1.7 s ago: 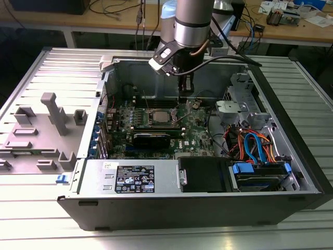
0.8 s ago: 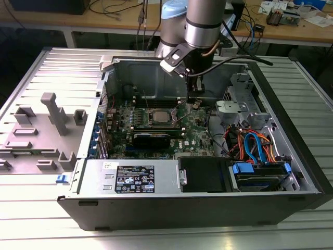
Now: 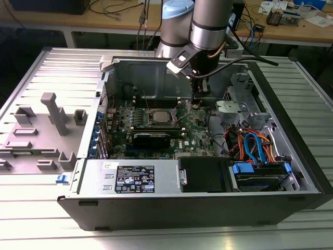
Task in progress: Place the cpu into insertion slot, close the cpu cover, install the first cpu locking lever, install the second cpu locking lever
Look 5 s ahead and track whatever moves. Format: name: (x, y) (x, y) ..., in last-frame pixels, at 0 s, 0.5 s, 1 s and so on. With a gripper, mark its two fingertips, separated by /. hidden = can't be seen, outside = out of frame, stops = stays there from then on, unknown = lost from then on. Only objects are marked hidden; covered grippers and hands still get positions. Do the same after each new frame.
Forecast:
gripper: (195, 103)/(195, 103) (197, 104)/(197, 104) (196, 106)/(196, 106) (195, 107)/(195, 107) (195, 108)/(195, 108) (194, 108)/(194, 108) (193, 108)/(193, 108) (192, 108)/(192, 107) (191, 108)/(191, 107) (189, 108)/(189, 107) (188, 108)/(188, 107)

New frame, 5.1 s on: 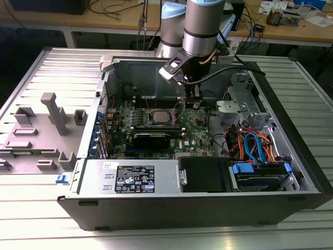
gripper: (188, 108)/(188, 107) (188, 108)/(188, 107) (188, 108)/(188, 107) (186, 107)/(186, 107) (186, 107)/(186, 107) (185, 107)/(185, 107) (184, 107)/(184, 107) (183, 107)/(183, 107) (181, 107)/(181, 107) stops

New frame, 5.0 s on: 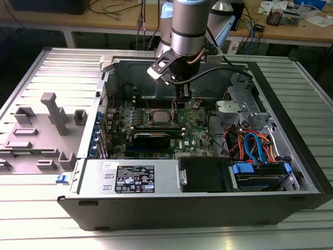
metal CPU socket cover: (173, 109) (165, 115) (162, 117) stops
gripper: (179, 107)/(179, 107) (179, 107)/(179, 107) (178, 107)/(178, 107) (173, 108)/(173, 108) (167, 109)/(167, 108) (163, 109)/(163, 109) (160, 111)/(160, 111) (157, 113)/(157, 113) (157, 113)/(157, 113) (156, 114)/(156, 114) (154, 115)/(154, 114)

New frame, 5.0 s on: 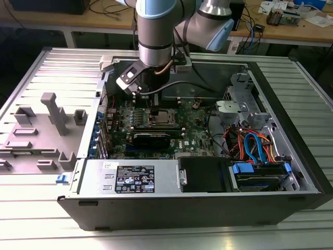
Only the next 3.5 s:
gripper: (154, 115)/(154, 114) (154, 116)/(154, 116) (153, 117)/(153, 117) (153, 118)/(153, 117) (153, 117)/(153, 117) (154, 117)/(154, 117) (159, 117)/(159, 117) (161, 118)/(161, 117)

